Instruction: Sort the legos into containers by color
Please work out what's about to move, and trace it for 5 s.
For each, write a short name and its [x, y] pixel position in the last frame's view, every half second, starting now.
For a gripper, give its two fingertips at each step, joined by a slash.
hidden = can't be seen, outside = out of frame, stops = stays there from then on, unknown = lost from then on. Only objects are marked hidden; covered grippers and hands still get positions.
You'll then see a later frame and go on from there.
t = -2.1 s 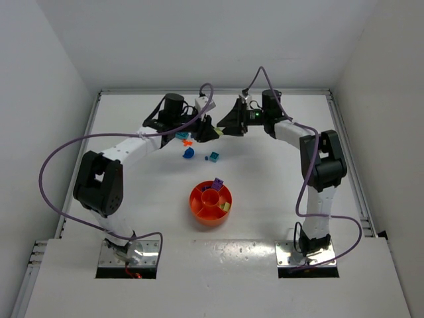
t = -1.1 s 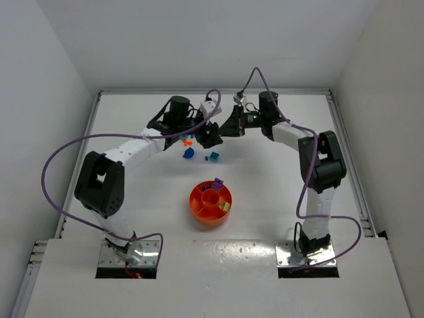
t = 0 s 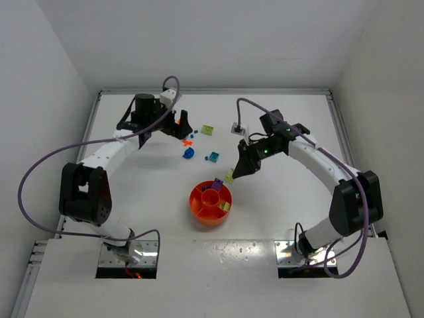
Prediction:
small lime green brick: [230, 176] [228, 184] [227, 191] [226, 190] [225, 192] [224, 195] stops
robot's left gripper: [175, 121]/[192, 130] [173, 121]/[189, 129] [174, 121]/[189, 129] [173, 120]/[189, 129] [174, 120]/[189, 129] [183, 118]/[195, 127] [195, 119]/[200, 136] [198, 119]/[200, 136] [203, 119]/[205, 136] [209, 121]/[210, 137] [208, 125]/[208, 134]
robot's right gripper: [233, 176]/[234, 174] [232, 189]/[232, 187] [230, 190]/[230, 188] [227, 189]/[227, 187] [228, 194]/[228, 186] [219, 174]/[221, 166] [226, 145]/[236, 139] [230, 137]/[242, 133] [235, 133]/[246, 130] [240, 131]/[250, 129] [240, 130]/[250, 129]

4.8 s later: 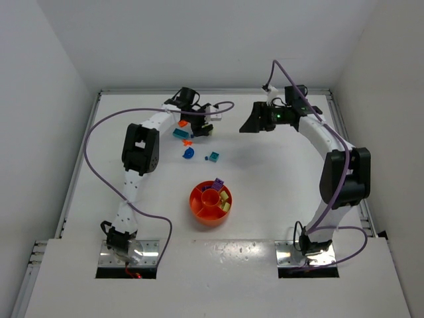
long lime green brick: [207, 130] [207, 132] [209, 130] [221, 128] [223, 127] [223, 130] [235, 147] [237, 177] [234, 194] [227, 195] [225, 200]
robot's left gripper: [208, 122]/[209, 135] [208, 131]/[208, 137] [208, 131]/[209, 137] [222, 125]/[223, 132] [223, 126]/[224, 133] [219, 121]/[224, 141] [188, 116]/[201, 129] [186, 123]/[197, 132] [184, 129]/[194, 139] [182, 129]/[192, 139] [172, 127]/[187, 132]
robot's right gripper: [240, 130]/[250, 129] [239, 129]/[249, 129] [232, 126]/[239, 132] [227, 122]/[232, 129] [224, 126]/[226, 129] [224, 128]/[225, 129] [240, 145]/[242, 143] [240, 181]/[240, 178] [238, 195]/[237, 191] [231, 195]/[229, 191] [231, 201]/[226, 191]

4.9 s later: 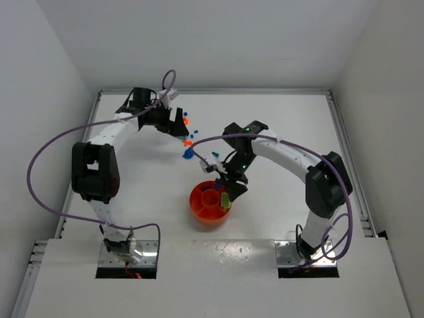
long teal brick: [180, 134] [180, 134] [180, 134] [180, 134] [180, 134] [180, 134] [180, 136] [180, 144] [194, 143] [203, 145] [207, 146]
small angular orange piece: [186, 142] [186, 142] [186, 142] [186, 142] [186, 142] [186, 142] [185, 145] [182, 153] [181, 156] stops
robot's left gripper: [175, 127]/[188, 133] [162, 125]/[179, 131] [165, 122]/[178, 134] [167, 131]/[168, 142] [168, 124]/[167, 137] [180, 125]/[178, 138] [183, 129]/[181, 141] [181, 142]/[180, 147] [187, 134]/[188, 141] [200, 145]/[202, 153] [207, 146]/[208, 154]
robot's right gripper: [231, 201]/[227, 193] [226, 186]/[225, 173] [229, 155]/[237, 145] [233, 139]/[243, 132] [230, 137]/[239, 131] [230, 137]/[240, 131] [235, 139]/[245, 133] [233, 138]/[243, 133] [221, 135]/[228, 134] [212, 138]/[216, 138] [209, 144]/[212, 144]

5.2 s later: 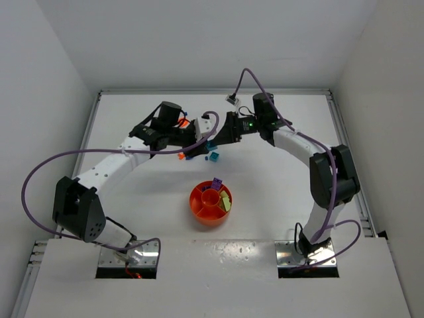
long teal brick: [209, 146] [212, 148] [213, 155] [202, 174] hidden [194, 179] [199, 187] [197, 195] [195, 203] stops
robot's left gripper: [208, 144]/[209, 152] [198, 132]/[206, 153] [136, 109]/[157, 117] [127, 125]/[149, 127] [125, 130]/[147, 131] [125, 133]/[146, 134] [125, 140]/[147, 141] [122, 143]/[144, 144] [125, 143]/[146, 144] [161, 129]/[177, 136] [201, 131]/[215, 138]
robot's right gripper: [210, 144]/[212, 143] [214, 146]/[215, 145] [218, 155]/[218, 152] [206, 173]/[203, 168] [200, 174]/[196, 170] [198, 175]/[193, 171] [204, 183]/[198, 180] [202, 189]/[197, 186] [203, 189]/[187, 181] [202, 142]/[204, 127] [248, 138]/[262, 130]

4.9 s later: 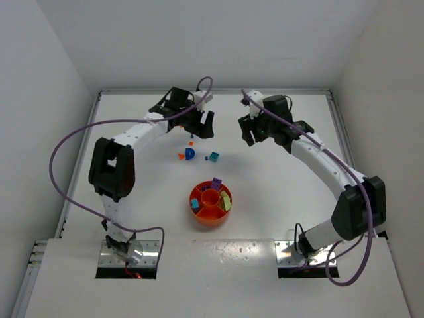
small square teal brick: [214, 157] [214, 157] [214, 157] [214, 157] [214, 157] hidden [195, 143] [181, 172] [186, 188] [192, 191] [194, 195]
robot's left gripper: [200, 128]/[213, 135] [206, 144]/[222, 151] [208, 150]/[221, 156] [210, 153]/[220, 158] [211, 155]/[220, 160] [213, 157]/[219, 160] [192, 136]/[196, 142] [181, 168]/[182, 176] [186, 186]/[184, 194] [193, 188]/[190, 196] [197, 192]/[194, 200]
robot's right gripper: [243, 136]/[256, 128] [259, 136]/[274, 134] [261, 129]/[275, 129] [264, 128]/[278, 129] [265, 127]/[279, 129] [265, 126]/[278, 128] [259, 134]/[271, 134] [257, 130]/[268, 130] stops

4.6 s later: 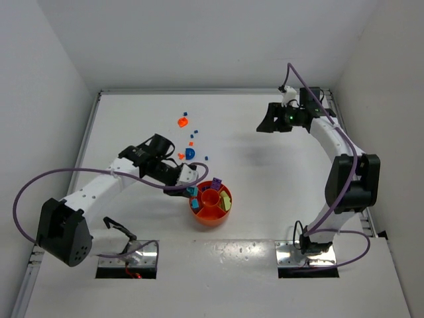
small square teal brick: [193, 191] [195, 195] [197, 200] stops
robot's left gripper: [194, 189]/[191, 197] [198, 192]/[195, 200] [200, 185]/[195, 200] [187, 137]/[192, 150] [170, 118]/[186, 123] [181, 105]/[187, 107] [186, 110]/[197, 112] [183, 109]/[194, 111] [183, 114]/[194, 116] [184, 115]/[193, 117] [183, 114]/[189, 115]
robot's right gripper: [258, 129]/[269, 129] [258, 130]/[269, 129] [258, 130]/[269, 130] [259, 133]/[270, 131] [272, 129]/[287, 125] [274, 137]/[288, 133] [274, 138]/[288, 134] [274, 137]/[288, 133] [273, 137]/[288, 133] [272, 136]/[286, 133] [270, 133]/[285, 130]

